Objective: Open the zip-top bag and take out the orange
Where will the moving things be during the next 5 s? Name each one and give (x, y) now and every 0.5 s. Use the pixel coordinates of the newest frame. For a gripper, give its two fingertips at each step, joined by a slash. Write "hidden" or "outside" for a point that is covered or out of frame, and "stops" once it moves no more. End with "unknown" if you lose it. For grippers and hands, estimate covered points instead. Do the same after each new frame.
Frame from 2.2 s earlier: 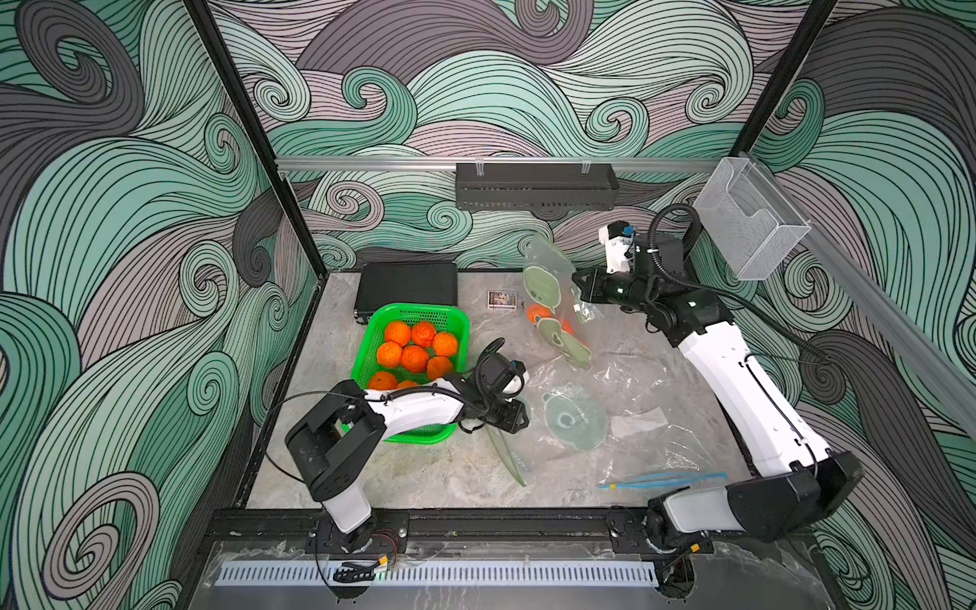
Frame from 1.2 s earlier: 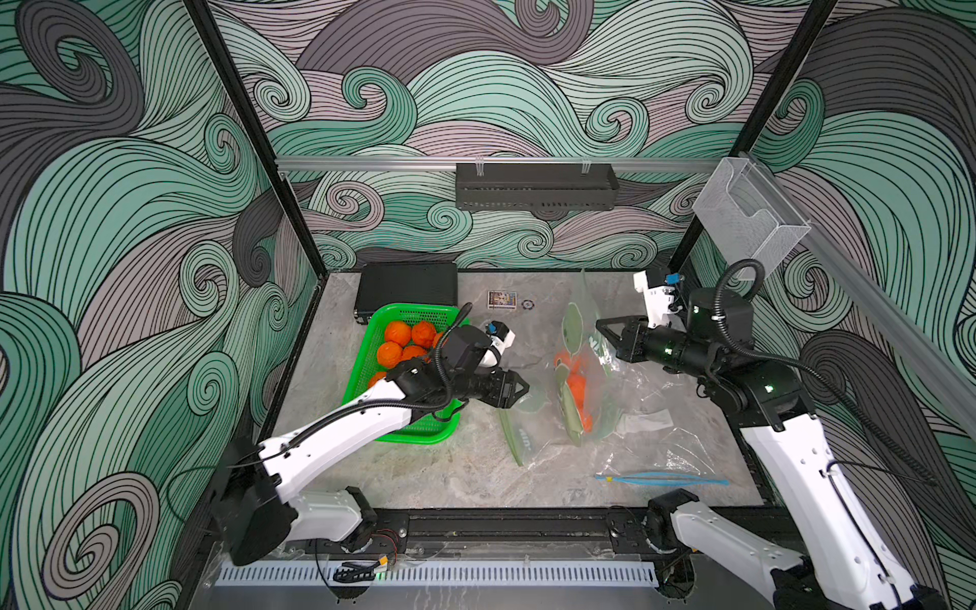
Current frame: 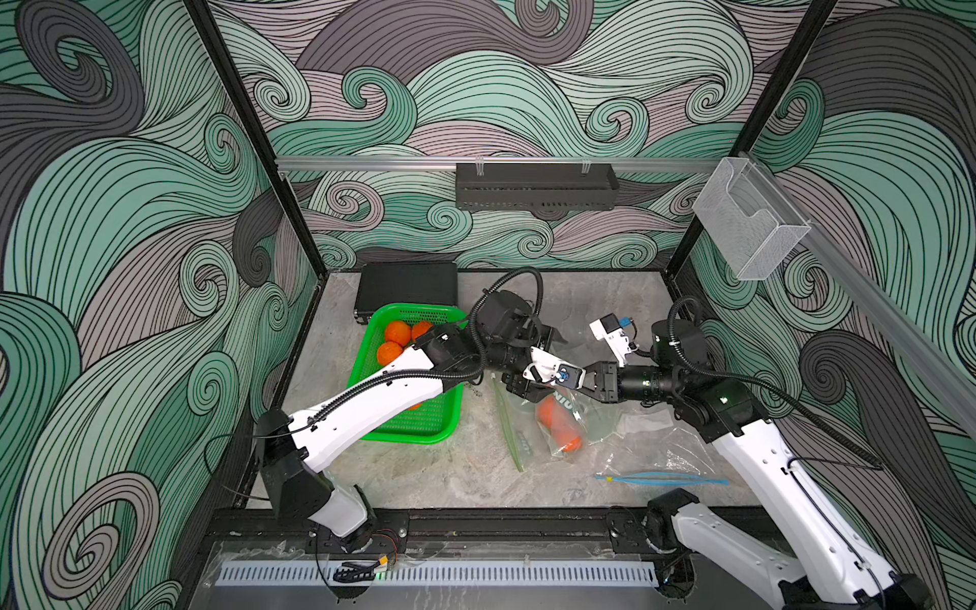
robot's left gripper: (566, 345)/(554, 388) (551, 379)/(550, 380) (538, 373)/(537, 375) (539, 379)/(539, 380) (540, 374)/(538, 389) (572, 372)/(565, 404) (578, 401)/(574, 416) (575, 405)/(574, 409) (554, 386)/(554, 390) (509, 366)/(509, 370) (493, 367)/(493, 371)
robot's right gripper: (563, 380)/(564, 380) (571, 378)/(582, 375) (592, 429)/(608, 399) (572, 425)/(578, 408) (572, 410)/(573, 408) (573, 411)/(573, 409) (573, 412)/(574, 410) (576, 412)/(577, 410) (589, 409)/(590, 407) (596, 410)/(597, 408) (597, 412)/(598, 410)

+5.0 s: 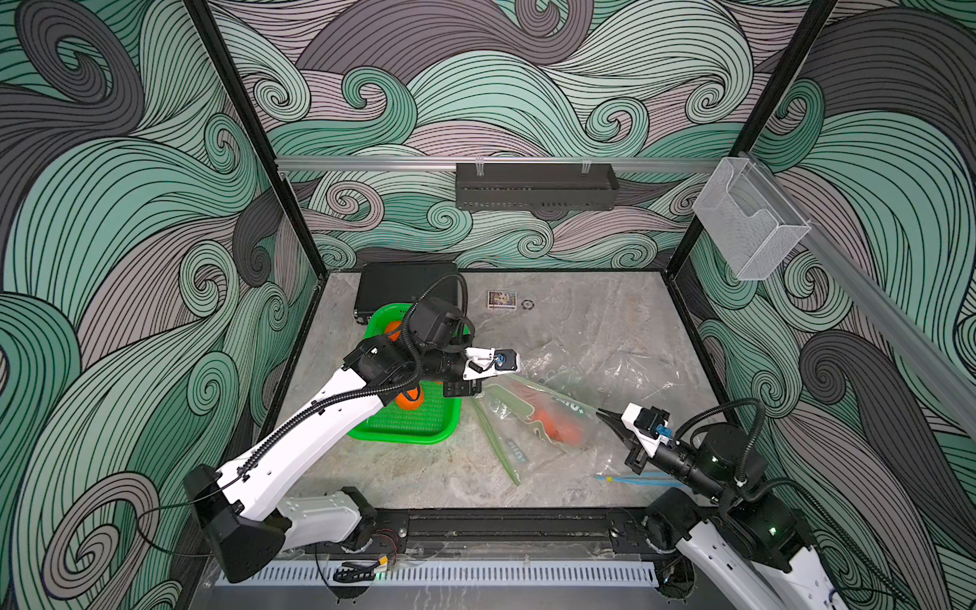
clear zip-top bag with green print: (547, 409) (546, 409) (540, 409) (531, 411) (529, 412) (533, 413) (540, 402) (561, 393) (561, 397) (558, 401) (554, 402)
orange: (543, 412) (542, 410) (527, 402) (519, 399) (517, 398) (518, 398) (528, 389) (551, 384) (551, 385) (544, 390) (543, 392)
orange: (555, 416) (555, 415) (544, 406) (540, 400) (541, 400) (540, 396) (549, 382) (572, 372) (569, 375) stops
orange: (555, 425) (555, 425) (547, 425) (538, 430) (533, 435) (533, 434) (544, 420) (575, 395) (575, 402) stops
orange: (572, 433) (572, 433) (566, 436) (562, 438) (561, 442) (562, 439) (569, 423) (599, 401) stops
robot's left gripper: (493, 367)/(493, 371) (482, 367)/(483, 371) (477, 368)/(478, 372) (463, 398)/(463, 401) (463, 412)/(463, 416) (462, 418)/(462, 422) (476, 420)/(476, 424) (506, 421)/(503, 430) (529, 399)/(519, 434) (563, 439)/(553, 468) (540, 459)/(539, 461)
robot's right gripper: (597, 412)/(598, 410) (597, 413)/(598, 411) (585, 428)/(595, 404) (563, 387)/(582, 381) (554, 414)/(581, 412) (549, 417)/(560, 416) (577, 375)/(578, 375) (598, 372)/(599, 372) stops

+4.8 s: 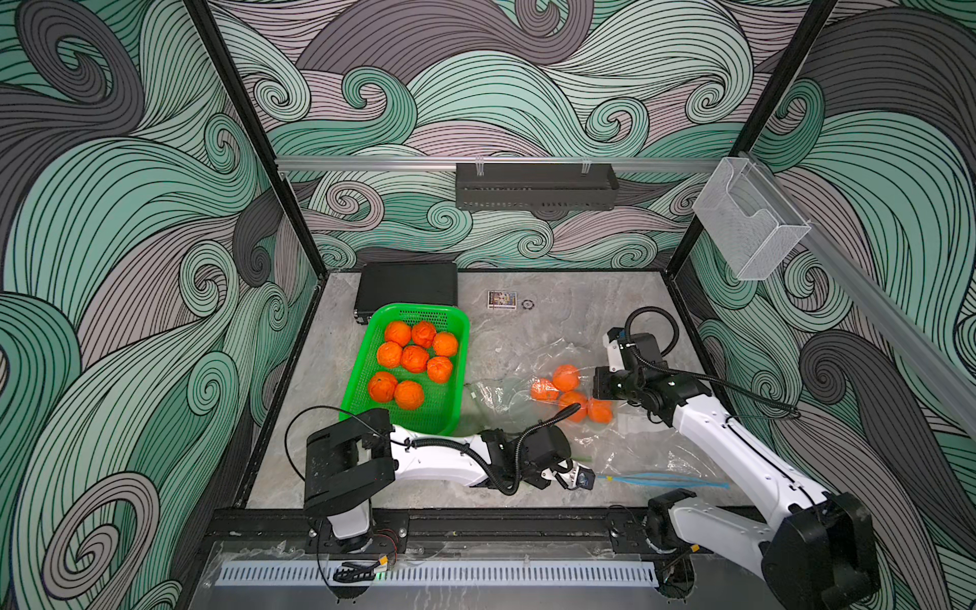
clear zip-top bag with green print: (555, 401) (552, 404) (552, 406) (549, 412) stops
orange: (544, 390) (541, 393) (540, 401) (537, 416) (537, 421) (537, 424) stops
orange: (566, 378) (564, 380) (558, 383) (554, 396) stops
orange: (573, 406) (570, 407) (569, 410) (566, 429) (567, 429) (568, 429) (570, 432) (572, 438) stops
orange: (599, 410) (598, 406) (592, 403) (581, 406) (580, 406) (580, 407) (585, 411) (590, 419) stops
robot's left gripper: (554, 450)/(553, 452) (526, 471)/(526, 473) (529, 464)/(526, 478) (532, 460)/(529, 479) (533, 460)/(530, 478) (516, 454)/(516, 474) (510, 441)/(517, 459) (510, 454)/(517, 468) (532, 438)/(541, 452) (530, 438)/(542, 454) (535, 436)/(543, 444)
robot's right gripper: (595, 379)/(596, 379) (597, 374)/(599, 374) (586, 377)/(587, 377) (588, 379)/(590, 379) (588, 388)/(600, 385) (585, 378)/(598, 376) (577, 388)/(583, 388) (575, 400)/(579, 400) stops

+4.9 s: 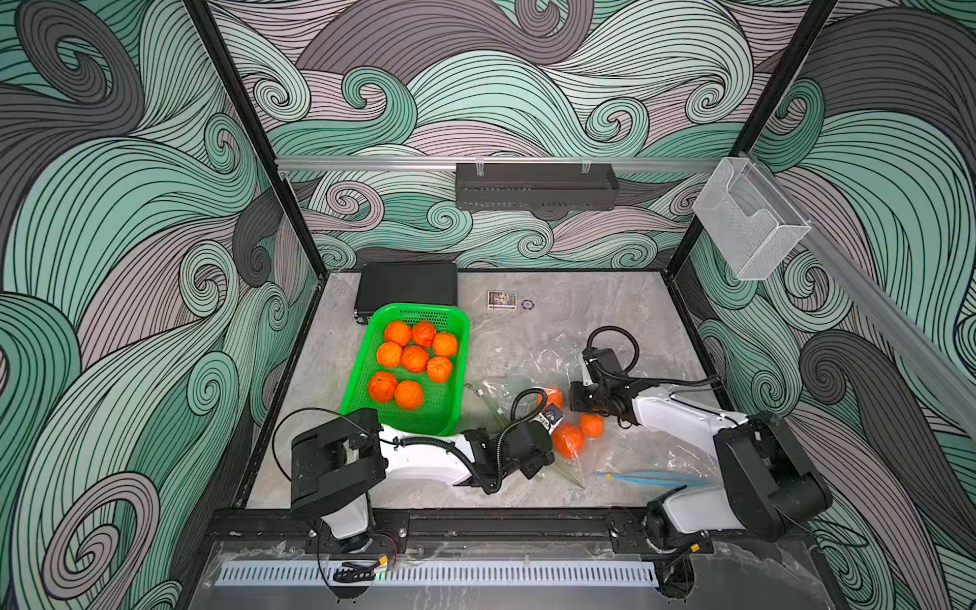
orange: (543, 425) (543, 425) (543, 425) hidden hidden hidden hidden hidden (453, 377) (446, 388) (439, 400)
robot's left gripper: (537, 434)/(544, 443) (546, 458)/(547, 459) (544, 458)/(545, 459) (527, 440)/(542, 453) (523, 418)/(548, 438) (530, 411)/(554, 433) (541, 418)/(552, 429) (516, 436)/(529, 449) (442, 382)/(460, 385) (427, 395)/(444, 394) (427, 397)/(452, 395)

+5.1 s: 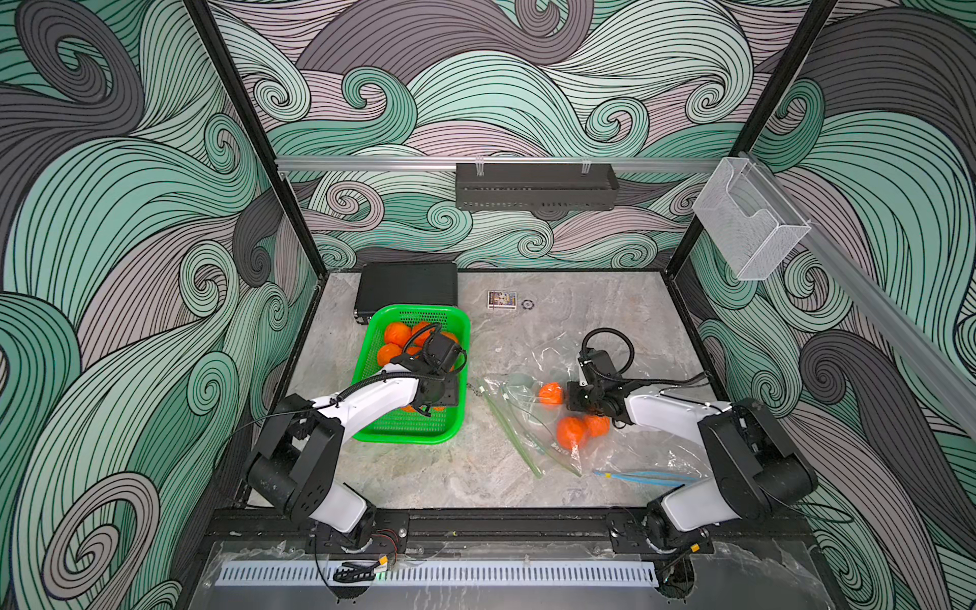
orange: (570, 432) (570, 432) (570, 432) (570, 432) (571, 432) (571, 433) (567, 435) (562, 437) (546, 434) hidden hidden
orange: (596, 424) (596, 424) (596, 424) (596, 424) (596, 424) (595, 425) (588, 430) (584, 433) stops
robot's left gripper: (427, 397)/(452, 395) (432, 387)/(455, 386) (511, 432)/(516, 435) (541, 439)/(542, 440) (543, 440)/(558, 452) (546, 440)/(563, 456) (548, 438)/(569, 462) (554, 433)/(573, 456) (542, 438)/(559, 461) (459, 381)/(486, 392) (394, 396)/(424, 396)
robot's right gripper: (568, 396)/(573, 396) (568, 396)/(573, 396) (568, 396)/(573, 396) (568, 396)/(573, 396) (568, 396)/(573, 396) (588, 378)/(598, 380) (602, 412)/(606, 414) (585, 411)/(589, 412) stops

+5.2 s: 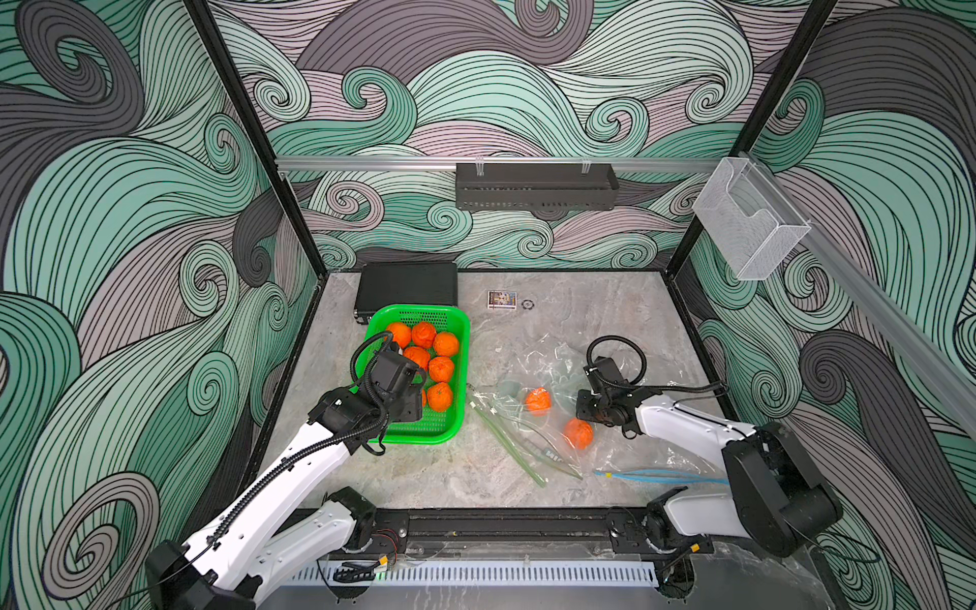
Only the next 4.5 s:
robot's left gripper: (386, 398)/(417, 396) (377, 407)/(407, 401) (367, 419)/(395, 409) (362, 424)/(390, 411) (361, 424)/(394, 410) (380, 410)/(401, 401) (390, 426)/(409, 419) (444, 408)/(455, 407) (531, 442)/(537, 446) (541, 448)/(545, 451)

